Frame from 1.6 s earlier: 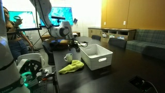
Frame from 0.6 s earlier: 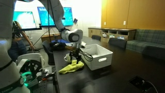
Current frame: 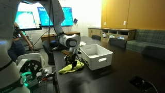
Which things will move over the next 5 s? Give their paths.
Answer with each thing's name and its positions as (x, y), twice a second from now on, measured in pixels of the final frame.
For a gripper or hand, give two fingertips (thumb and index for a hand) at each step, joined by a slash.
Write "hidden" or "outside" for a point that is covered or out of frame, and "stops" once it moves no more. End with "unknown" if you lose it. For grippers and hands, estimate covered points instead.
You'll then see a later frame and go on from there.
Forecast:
yellow-green cloth: (72, 67) (72, 67) (72, 67) (73, 67) (73, 68) (74, 71) (76, 68) (80, 59) (85, 48) (88, 40) (94, 36)
dark tape roll: hidden hidden hidden hidden hidden hidden (82, 82) (86, 86) (92, 90) hidden hidden
hand on the left: outside outside outside outside outside outside (15, 10)/(18, 10) (17, 9)/(19, 9) (22, 9)/(25, 10) (30, 12)/(33, 13) (34, 17)/(36, 17)
gripper: (72, 69)/(67, 66) (72, 70)/(67, 66) (72, 72)/(68, 67) (72, 72)/(68, 68) (72, 72)/(70, 70) (71, 74)/(71, 73) (71, 70)/(71, 70) (76, 54)/(76, 54) (81, 46)/(80, 46) (85, 37)/(84, 38) (91, 33)/(90, 34)

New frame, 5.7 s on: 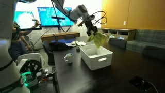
yellow-green cloth: (98, 39) (97, 50) (97, 58) (97, 58) (97, 58) (97, 58) (97, 58) (97, 58) (97, 58) (97, 58) hidden
hand on the right: (31, 48)/(30, 50) (31, 48)/(31, 50) (32, 49)/(32, 51) (34, 49)/(33, 51) (35, 49)/(34, 51) (34, 49)/(33, 51) (34, 49)/(32, 51) (33, 49)/(32, 51) stops
gripper: (95, 37)/(95, 37) (97, 37)/(94, 39) (101, 39)/(95, 42) (100, 54)/(93, 54) (90, 73)/(86, 68) (81, 83)/(81, 74) (77, 86)/(79, 77) (80, 91)/(83, 81) outside/(87, 86) outside/(93, 86) outside/(98, 87)

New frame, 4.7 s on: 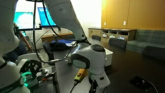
gripper: outside/(95, 86) outside/(99, 87) outside/(98, 87) outside/(97, 86) outside/(97, 85) outside/(98, 85) outside/(99, 84) outside/(99, 84) outside/(100, 87) outside/(101, 88) outside/(103, 90)

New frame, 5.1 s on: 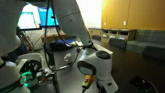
gripper: outside/(103, 90) outside/(101, 87) outside/(98, 89) outside/(98, 90) outside/(100, 86) outside/(101, 84) outside/(101, 84) outside/(101, 83) outside/(101, 82) outside/(99, 85) outside/(102, 85)

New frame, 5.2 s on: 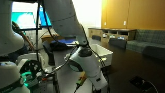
gripper: outside/(103, 85) outside/(105, 85) outside/(107, 82) outside/(108, 83) (108, 92)/(108, 84) outside/(108, 84) (108, 90)/(107, 81) (106, 84)/(105, 79) (104, 84)/(104, 83) (103, 87)/(103, 81) (103, 89)/(102, 80)

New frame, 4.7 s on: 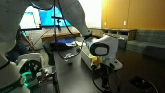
gripper: (103, 87)/(103, 80) (102, 90)/(102, 81) outside/(101, 85) outside/(103, 86) outside/(105, 87) outside/(105, 87) outside/(106, 90) outside/(105, 91) outside/(106, 91) outside/(106, 92) outside/(104, 92)

